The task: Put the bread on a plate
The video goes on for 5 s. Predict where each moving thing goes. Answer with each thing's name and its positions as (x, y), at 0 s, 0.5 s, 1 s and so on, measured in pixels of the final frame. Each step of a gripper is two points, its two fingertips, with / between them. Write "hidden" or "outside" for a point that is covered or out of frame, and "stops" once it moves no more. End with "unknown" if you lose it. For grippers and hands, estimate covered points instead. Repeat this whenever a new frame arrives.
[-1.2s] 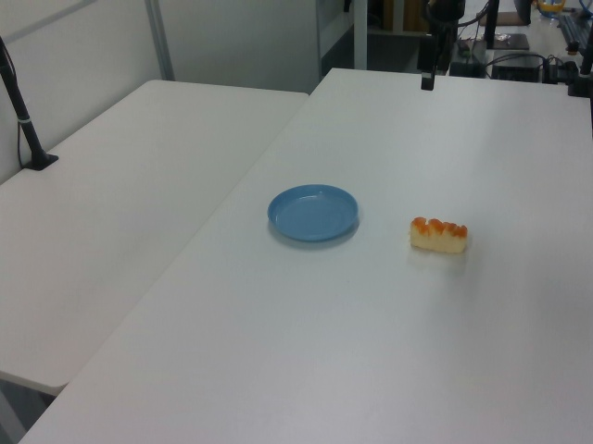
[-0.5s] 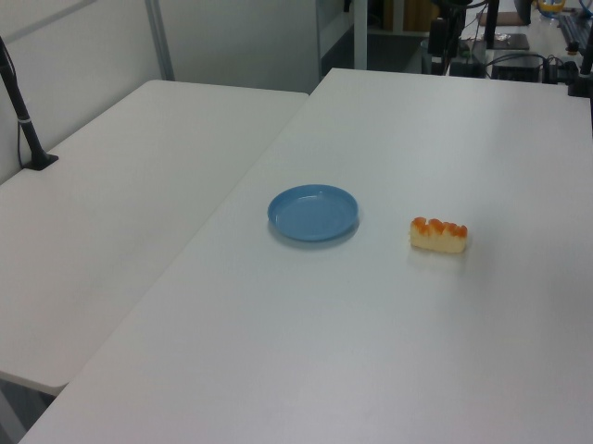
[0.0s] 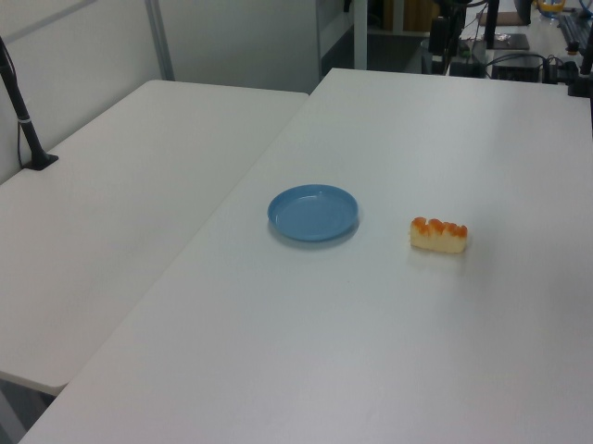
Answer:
bread with orange top: (438, 235) (438, 235) (438, 235) (438, 235) (438, 235) (438, 235) (438, 234) (432, 229) (390, 205) (338, 187) (310, 197)
gripper: (450, 56)/(437, 73) (450, 57)/(438, 74) (448, 60)/(437, 77) (450, 90)/(440, 109) (444, 138)/(436, 158) (448, 187)/(446, 212) (444, 217)/(442, 245) (442, 232)/(442, 240) (399, 192)/(397, 200) (335, 185)/(330, 194) (318, 200)/(307, 215)

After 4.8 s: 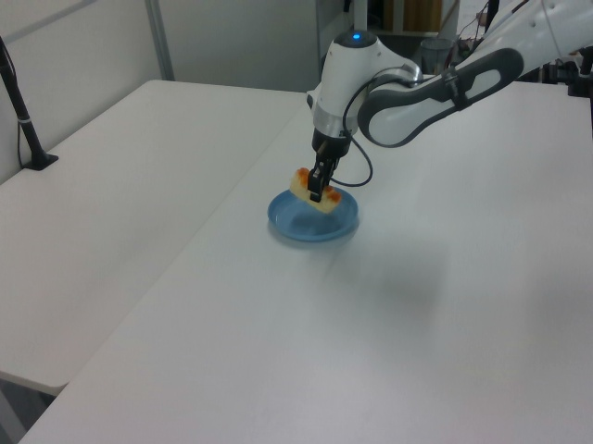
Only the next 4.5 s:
bread with orange top: (315, 191) (304, 206) stops
gripper: (322, 190)/(315, 200) (319, 199)/(304, 222) (341, 155)/(323, 178) (399, 99)/(381, 121) (421, 75)/(406, 96) stops

